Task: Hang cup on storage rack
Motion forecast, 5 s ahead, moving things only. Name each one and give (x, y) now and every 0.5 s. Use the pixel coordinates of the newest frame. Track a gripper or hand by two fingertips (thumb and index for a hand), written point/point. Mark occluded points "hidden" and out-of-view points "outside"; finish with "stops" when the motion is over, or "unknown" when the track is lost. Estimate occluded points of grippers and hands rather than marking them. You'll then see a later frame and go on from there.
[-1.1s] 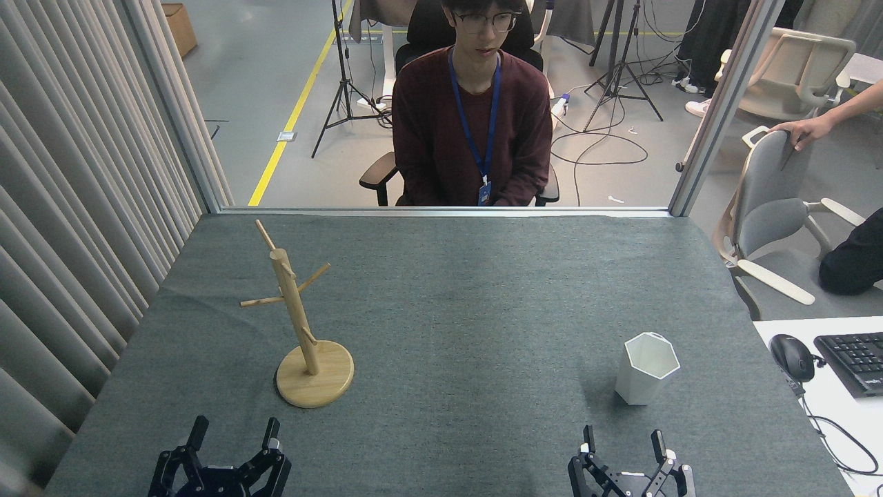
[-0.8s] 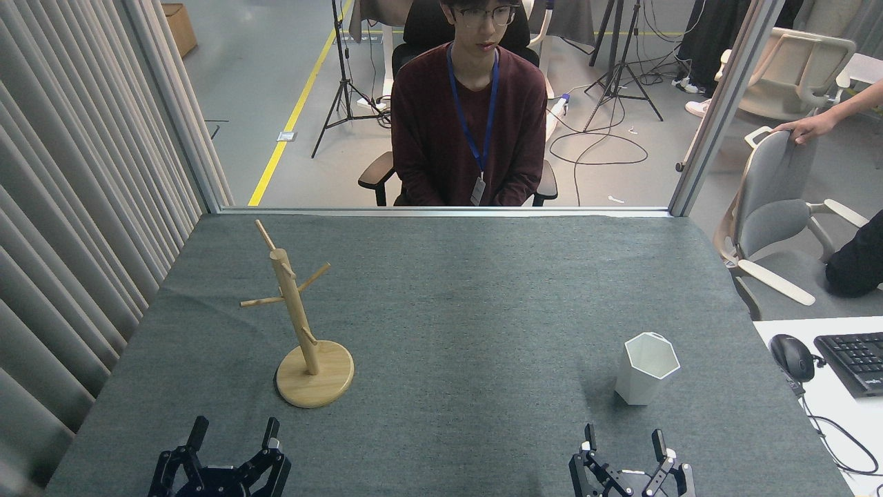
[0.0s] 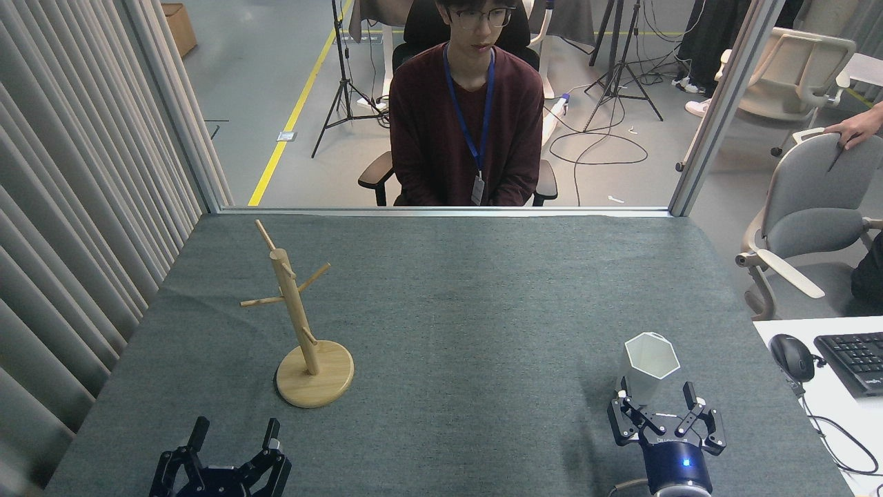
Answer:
white hexagonal cup: (646, 369) (646, 369) (646, 369) (647, 368) (645, 359) (587, 336) (442, 374) (410, 394) (388, 409) (376, 418) (375, 416)
human hand: (844, 148)/(825, 130) (835, 134)/(820, 127) (831, 138)/(810, 128) (826, 146)/(807, 130) (823, 150)/(804, 131) (822, 150)/(803, 131) (815, 149)/(796, 131) (807, 148)/(790, 130) (801, 146)/(785, 127) (798, 148)/(782, 126) (794, 150)/(778, 124)
robot's left gripper: (219, 420)/(282, 422) (219, 418)/(282, 421) (219, 419)/(282, 422) (219, 421)/(282, 424) (218, 420)/(281, 423) (294, 424)/(354, 447) (360, 417)/(416, 448) (366, 413)/(422, 445) (364, 407)/(422, 439) (382, 404)/(413, 422) (379, 402)/(414, 422)
robot's right gripper: (687, 381)/(630, 377) (687, 373)/(631, 369) (687, 368)/(631, 364) (686, 360)/(631, 356) (670, 356)/(637, 354) (601, 318)/(567, 320) (457, 367)/(419, 381) (429, 384)/(389, 400) (405, 400)/(365, 417) (394, 409)/(354, 428) (423, 399)/(348, 432)

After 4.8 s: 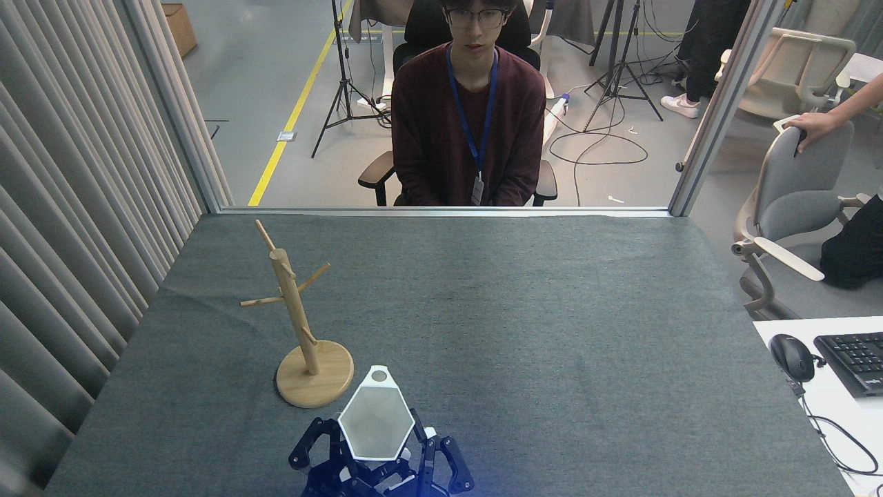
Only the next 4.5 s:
white hexagonal cup: (375, 417) (374, 414) (271, 380) (249, 350) (244, 329) (265, 325) (276, 326) (273, 332) stops
human hand: (799, 150)/(782, 126) (789, 149)/(773, 123) (784, 148)/(769, 121) (789, 139)/(772, 122) (793, 134)/(776, 122) stops
robot's left gripper: (381, 404)/(413, 422) (379, 403)/(414, 423) (260, 369)/(297, 375) (219, 323)/(254, 333) (221, 320)/(254, 329) (251, 314)/(284, 325) (249, 318)/(300, 337) (250, 336)/(302, 354) (233, 392)/(291, 408) (224, 419)/(289, 426)
robot's right gripper: (414, 410)/(344, 442) (491, 367)/(415, 386) (599, 397)/(536, 398) (602, 395)/(540, 397) (605, 396)/(543, 396) (613, 397)/(550, 396) (614, 398)/(552, 396) (614, 398)/(552, 396) (621, 398)/(558, 397) (632, 415)/(567, 417)

